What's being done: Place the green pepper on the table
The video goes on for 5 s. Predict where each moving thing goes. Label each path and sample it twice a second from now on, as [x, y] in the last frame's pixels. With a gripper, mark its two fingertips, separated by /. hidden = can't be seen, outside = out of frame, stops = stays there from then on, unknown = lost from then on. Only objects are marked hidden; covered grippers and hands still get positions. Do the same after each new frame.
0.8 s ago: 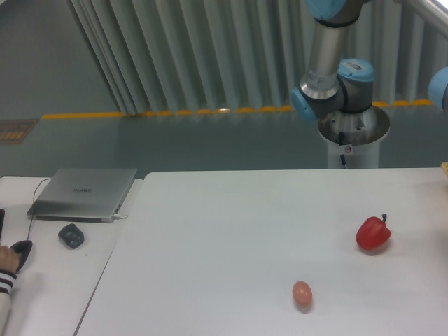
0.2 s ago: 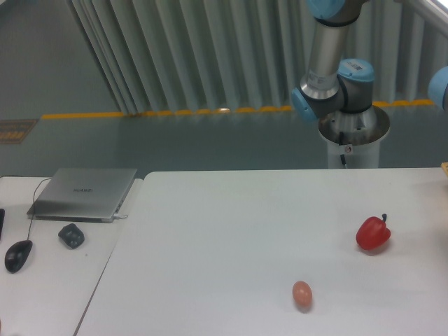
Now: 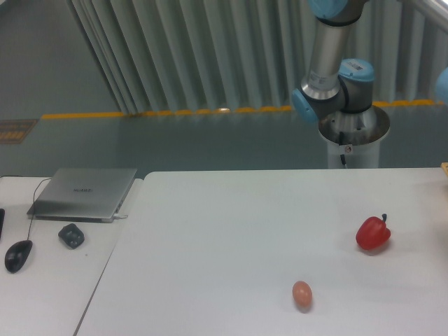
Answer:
gripper: outside outside outside outside outside outside outside outside outside outside [418, 248]/[411, 238]

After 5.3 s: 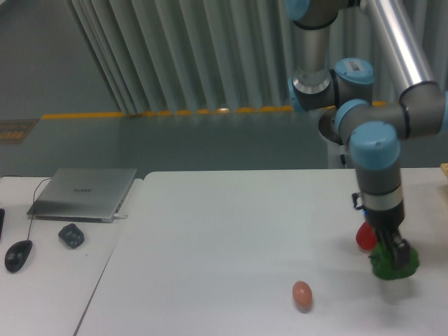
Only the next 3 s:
green bell pepper: [394, 262] [380, 273] stops
gripper: [396, 258]/[389, 248] [383, 274]/[374, 261] [390, 274]/[370, 246] [423, 253]/[400, 225] outside/[447, 214] outside outside

